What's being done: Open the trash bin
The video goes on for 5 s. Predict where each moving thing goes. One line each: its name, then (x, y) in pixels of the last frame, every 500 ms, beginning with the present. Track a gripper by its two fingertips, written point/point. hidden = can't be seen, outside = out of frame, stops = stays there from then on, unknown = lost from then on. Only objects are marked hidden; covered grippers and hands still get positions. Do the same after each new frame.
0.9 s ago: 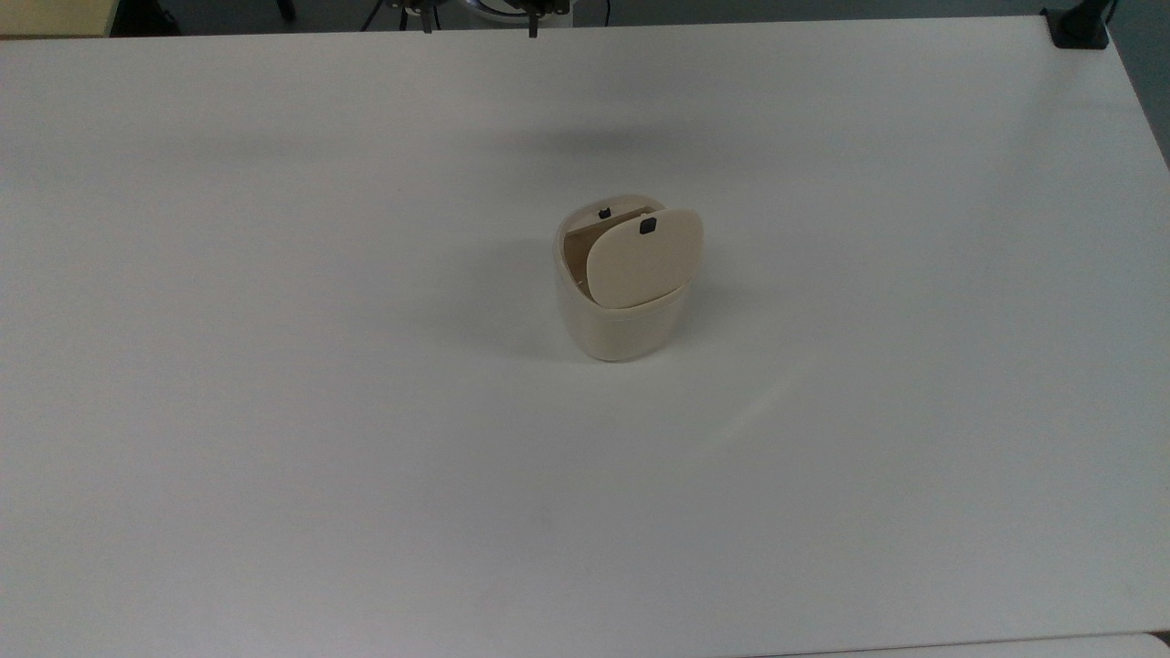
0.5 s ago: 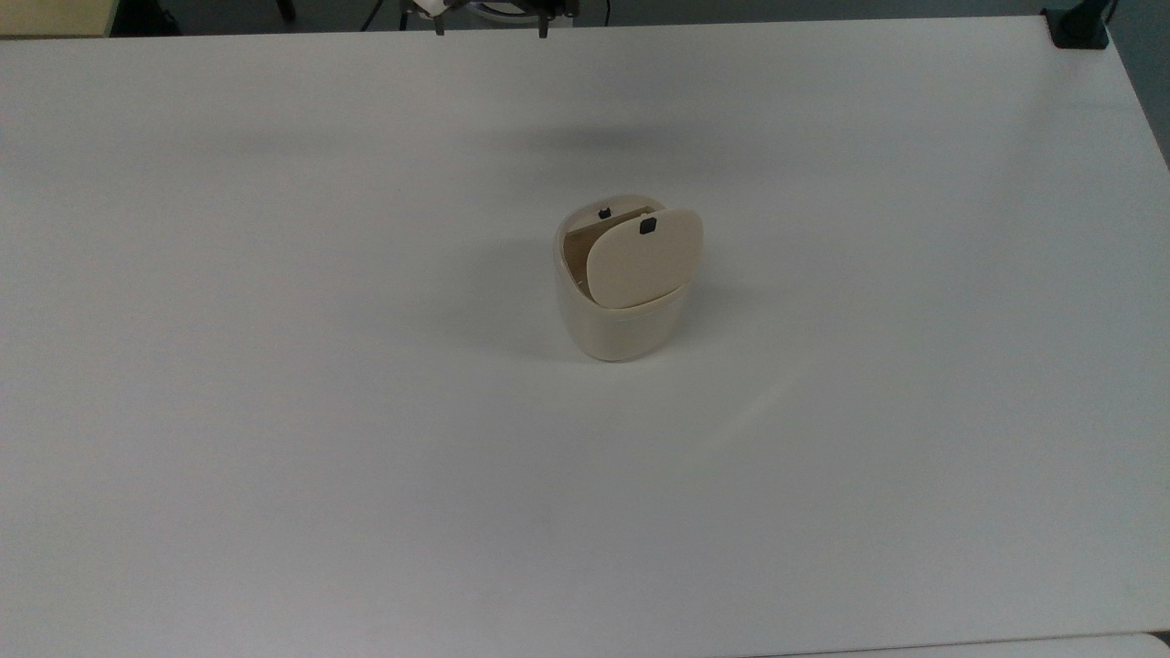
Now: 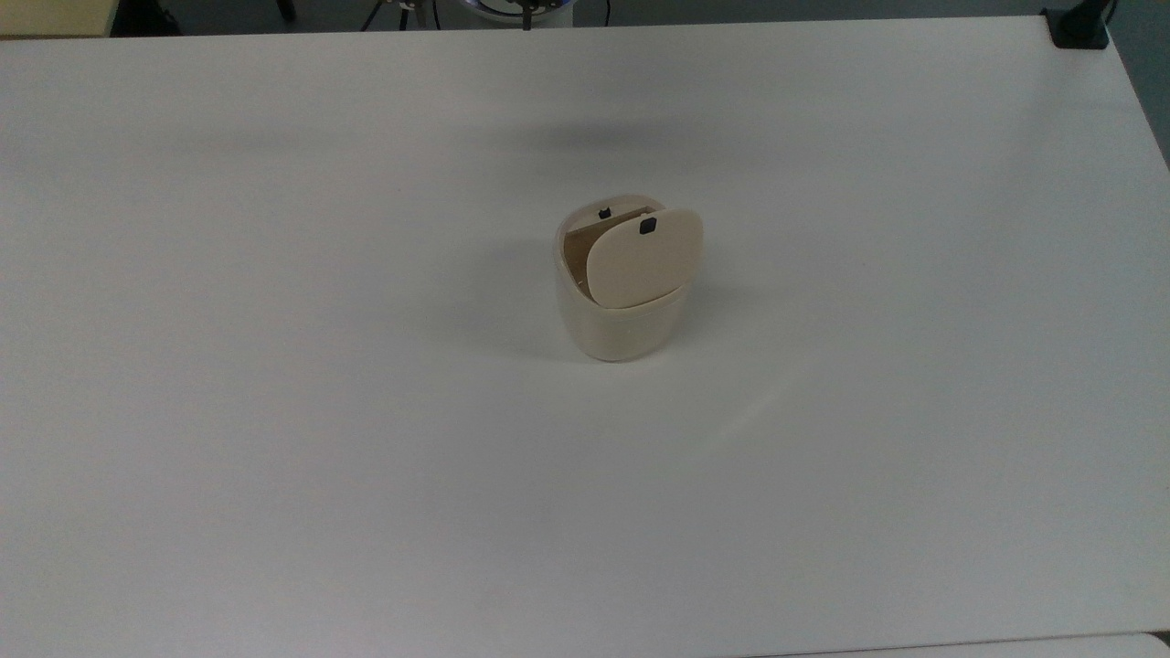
gripper: (431, 21)/(526, 25) (428, 21)/(524, 25) (425, 37)/(523, 41) (418, 48)/(517, 54) (400, 48)/(498, 57) (444, 98)/(458, 99) (546, 160)/(549, 160) (652, 210)/(653, 210) (658, 216)/(659, 216) (661, 225)/(662, 225) (670, 256)/(671, 255)

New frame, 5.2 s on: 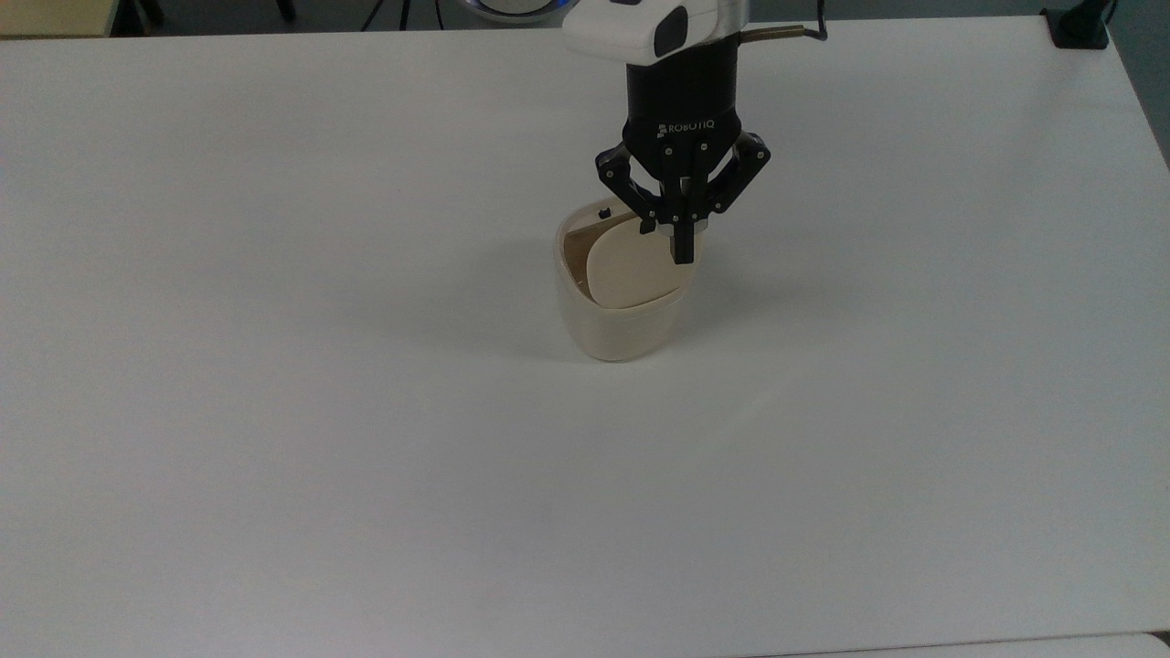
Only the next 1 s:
gripper: (681, 260)/(682, 259) (645, 245)/(645, 245) (517, 105)/(523, 105)

